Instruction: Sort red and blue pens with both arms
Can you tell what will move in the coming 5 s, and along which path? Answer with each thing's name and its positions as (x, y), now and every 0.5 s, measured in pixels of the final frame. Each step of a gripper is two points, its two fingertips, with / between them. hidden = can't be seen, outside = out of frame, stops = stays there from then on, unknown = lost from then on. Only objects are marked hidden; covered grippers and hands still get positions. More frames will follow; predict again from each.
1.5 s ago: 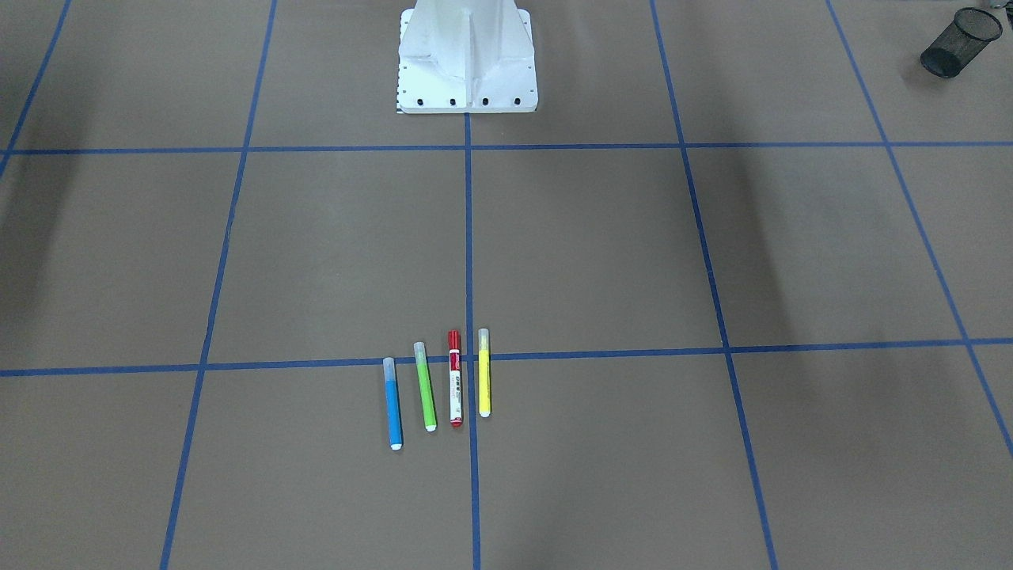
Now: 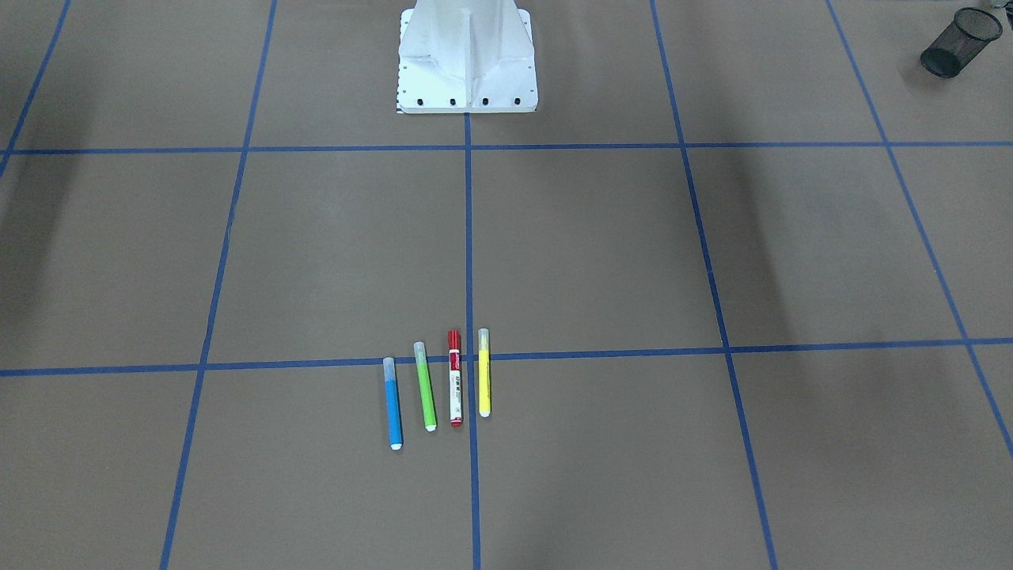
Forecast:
robot's left gripper: outside outside outside outside/(990, 293) (912, 360)/(841, 338) (804, 367)/(737, 347) (722, 379)/(657, 359) (604, 352)/(541, 342) (509, 330)/(448, 322) (491, 334)/(440, 328) (479, 338)/(434, 335)
robot's right gripper: outside outside outside outside outside outside outside (43, 353)/outside (123, 336)/(52, 345) (169, 333)/(100, 344) (185, 331)/(116, 343)

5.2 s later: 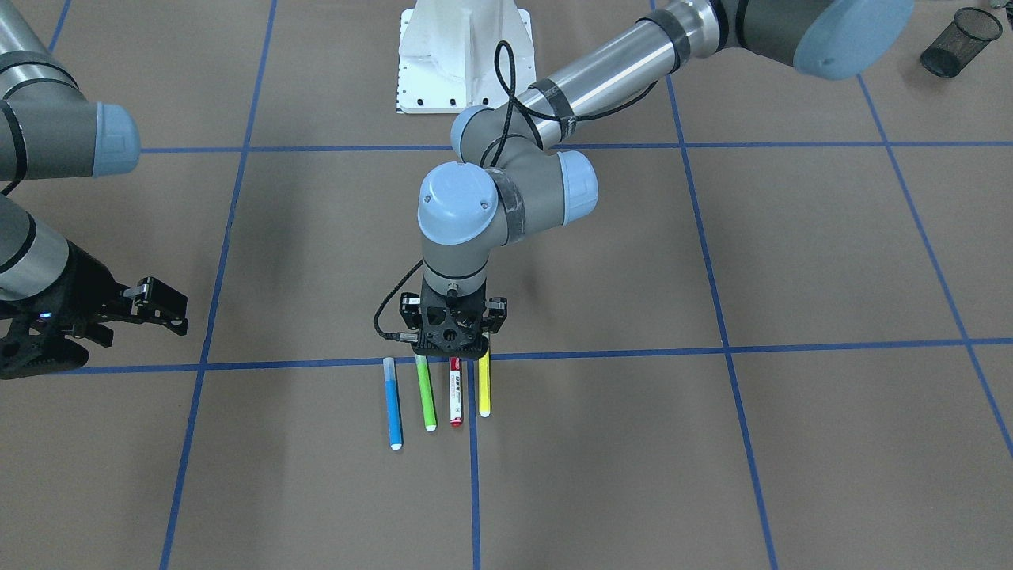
red and white marker pen: (456, 378) (456, 378) (456, 378) (456, 378) (456, 378) (464, 380) (477, 382) (490, 384) (535, 404) (598, 433) (633, 450)
robot's left gripper: (473, 341)/(432, 338) (470, 348)/(435, 346) (468, 350)/(439, 348) (465, 349)/(441, 347) (466, 349)/(444, 347) (458, 346)/(447, 346) (453, 345)/(442, 344) (470, 349)/(458, 351) (532, 361)/(521, 364) (598, 389)/(586, 392) (617, 399)/(605, 403)
robot's right gripper: (186, 331)/(118, 342) (187, 331)/(119, 342) (188, 330)/(120, 342) (188, 330)/(120, 341) (193, 325)/(126, 337) (193, 325)/(127, 337) (194, 325)/(127, 337) (198, 326)/(131, 339) (206, 327)/(138, 341) (273, 352)/(207, 367) (385, 365)/(324, 374)

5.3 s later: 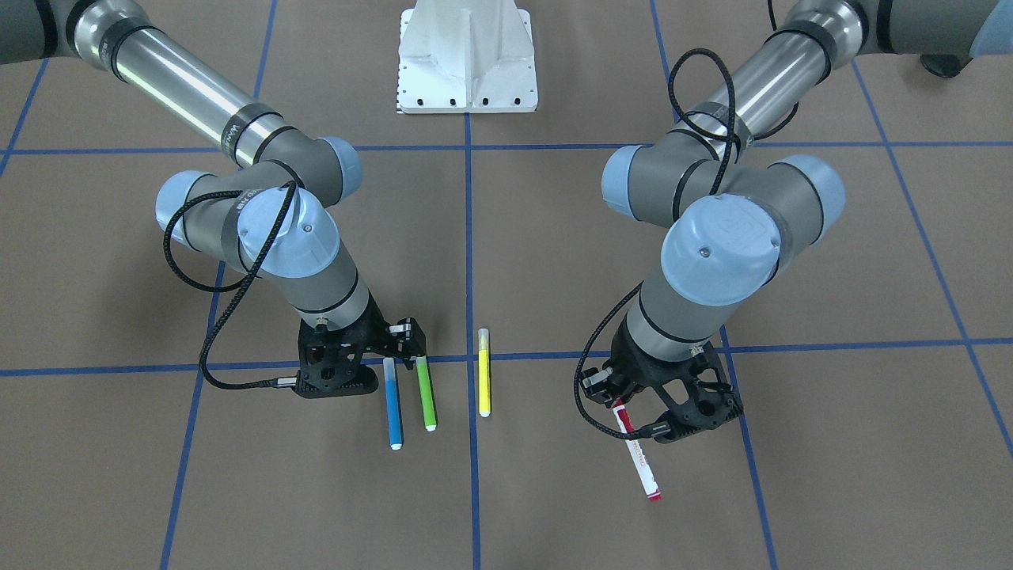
red and white marker pen: (636, 451) (635, 452) (633, 453) (635, 454) (638, 454) (640, 452) (641, 449) (667, 442) (782, 419) (863, 404) hidden
blue marker pen: (393, 404) (393, 404) (393, 404) (393, 404) (393, 404) (391, 402) (390, 400) (370, 397) (276, 385) (187, 369) (109, 345)
robot's left gripper: (618, 399)/(606, 403) (618, 399)/(606, 402) (617, 399)/(605, 402) (618, 399)/(605, 403) (620, 400)/(608, 403) (620, 399)/(608, 402) (622, 398)/(609, 401) (632, 389)/(619, 392) (728, 386)/(716, 388) (890, 346)/(878, 348) (1011, 305)/(1001, 306)
robot's right gripper: (410, 365)/(352, 371) (393, 372)/(357, 373) (390, 371)/(358, 372) (405, 364)/(373, 368) (401, 366)/(375, 370) (402, 365)/(380, 368) (402, 365)/(392, 367) (391, 352)/(380, 352) (315, 353)/(303, 353) (208, 321)/(196, 321) (114, 293)/(103, 293)

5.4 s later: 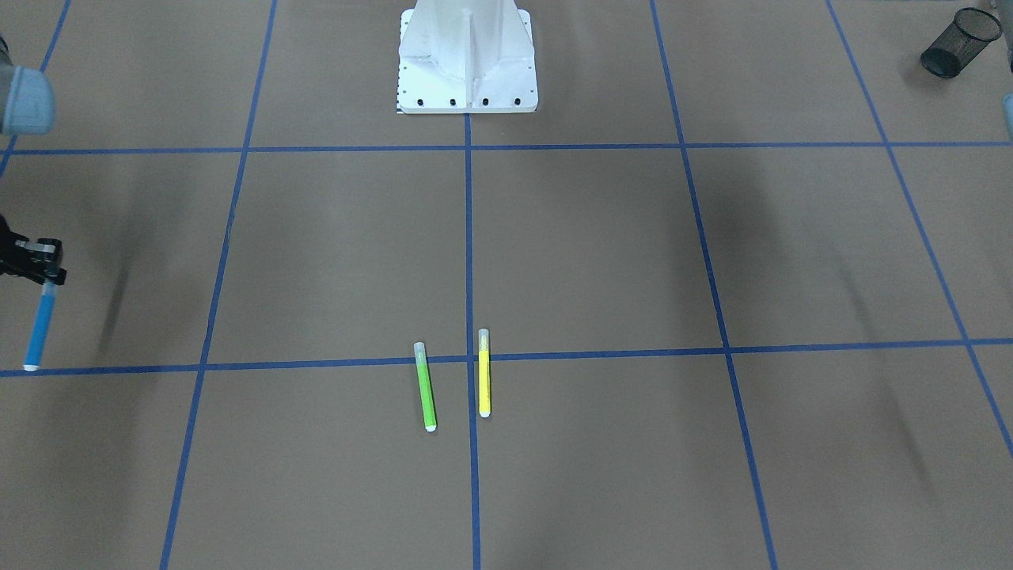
red and white marker pen: hidden hidden hidden hidden hidden hidden hidden hidden (1009, 17) (998, 11) (988, 5)
robot's right gripper: (17, 266)/(5, 266) outside outside outside outside outside outside stops

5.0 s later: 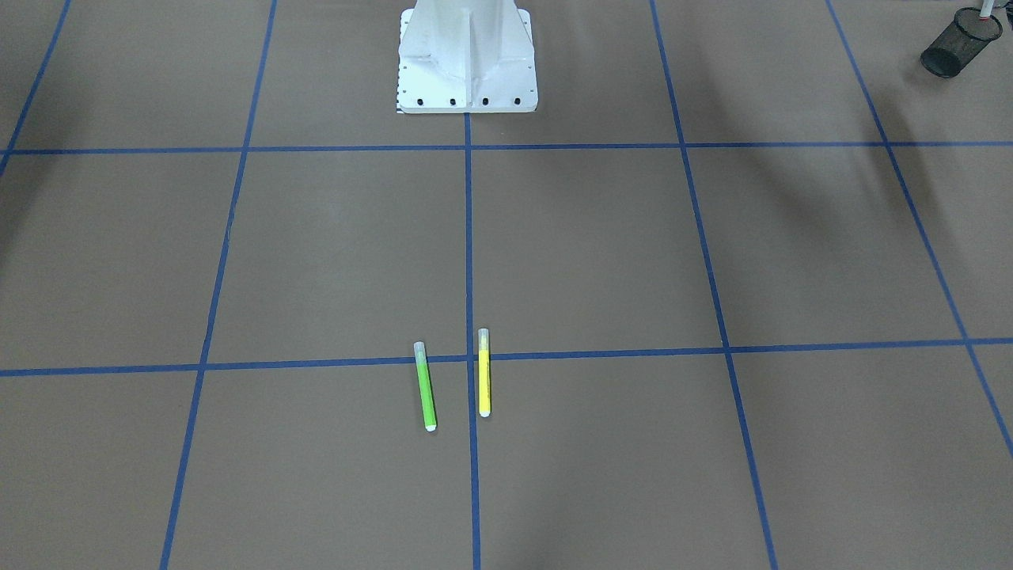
red and white marker pen: (988, 5) (985, 6) (983, 6) (984, 7) (983, 11) (975, 25) (969, 35) stops

